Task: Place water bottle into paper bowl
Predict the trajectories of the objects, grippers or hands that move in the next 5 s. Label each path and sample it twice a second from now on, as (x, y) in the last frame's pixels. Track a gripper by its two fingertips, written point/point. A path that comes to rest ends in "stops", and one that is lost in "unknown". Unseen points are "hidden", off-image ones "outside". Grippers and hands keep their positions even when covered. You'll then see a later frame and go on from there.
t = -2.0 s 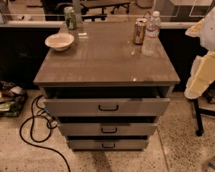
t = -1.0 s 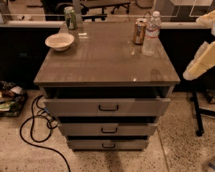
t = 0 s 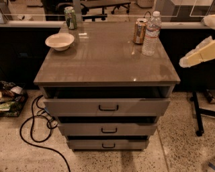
robot gripper: (181, 63)/(204, 19) (179, 59)/(203, 17) (176, 50)/(202, 9) (171, 43)/(197, 11) (164, 42)/(190, 18) (158, 42)/(183, 23) (154, 41)/(178, 24) (150, 41)/(173, 27) (147, 40)/(169, 27) (144, 40)/(165, 26) (143, 38)/(160, 26)

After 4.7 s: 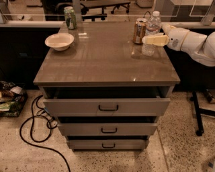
clear plastic water bottle: (152, 35) (151, 35) (150, 35) (150, 35) (149, 35) (146, 34) (135, 26) (125, 18) (113, 13) (100, 11) (87, 11)
robot gripper: (143, 40)/(163, 26) (143, 37)/(159, 26) (143, 35)/(155, 27) (142, 33)/(152, 27) (142, 33)/(151, 27) (139, 32)/(147, 26) (128, 25)/(137, 19) (117, 16)/(126, 11) (105, 11)/(114, 7) (92, 9)/(100, 5) (79, 9)/(87, 5)

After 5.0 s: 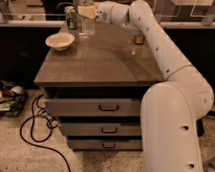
clear plastic water bottle: (87, 11) (81, 12) (76, 13) (70, 15) (63, 17) (56, 19) (54, 22) (55, 25) (57, 27) (59, 27) (59, 28)
robot gripper: (79, 9)/(87, 5) (73, 11)/(81, 6) (67, 13)/(75, 7) (61, 14)/(69, 8) (54, 16)/(62, 10) (47, 18)/(55, 12) (46, 21)/(53, 15) (47, 24)/(55, 19) (49, 26)/(57, 20) (51, 27)/(59, 21) (51, 27)/(60, 21)

